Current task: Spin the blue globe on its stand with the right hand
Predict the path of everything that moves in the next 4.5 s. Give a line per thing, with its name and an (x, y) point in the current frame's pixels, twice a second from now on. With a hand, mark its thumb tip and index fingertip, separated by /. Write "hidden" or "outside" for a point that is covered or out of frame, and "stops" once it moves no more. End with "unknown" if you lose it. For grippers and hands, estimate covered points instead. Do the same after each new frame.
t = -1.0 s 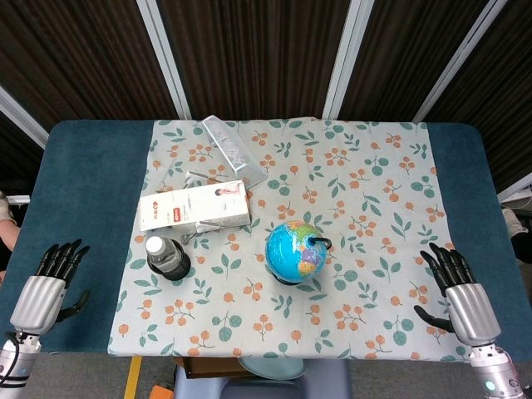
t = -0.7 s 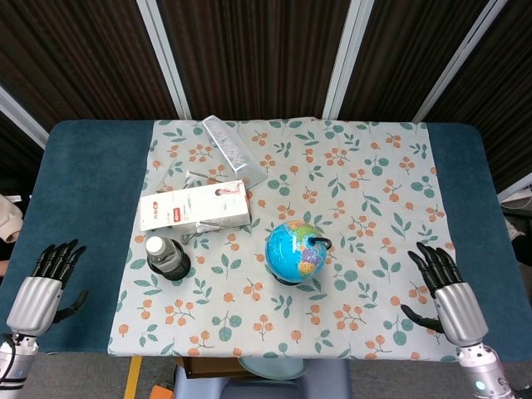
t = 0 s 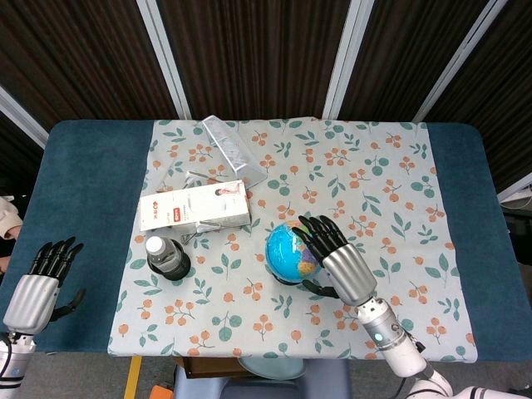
right robot hand: (303, 281)/(292, 228) (275, 277)/(279, 226) (301, 274)/(294, 219) (315, 263)/(312, 209) (325, 263)/(323, 208) (320, 281)/(315, 225) (304, 281)/(297, 224) (312, 273)/(306, 216) (324, 260)/(321, 204) (359, 269)/(357, 214)

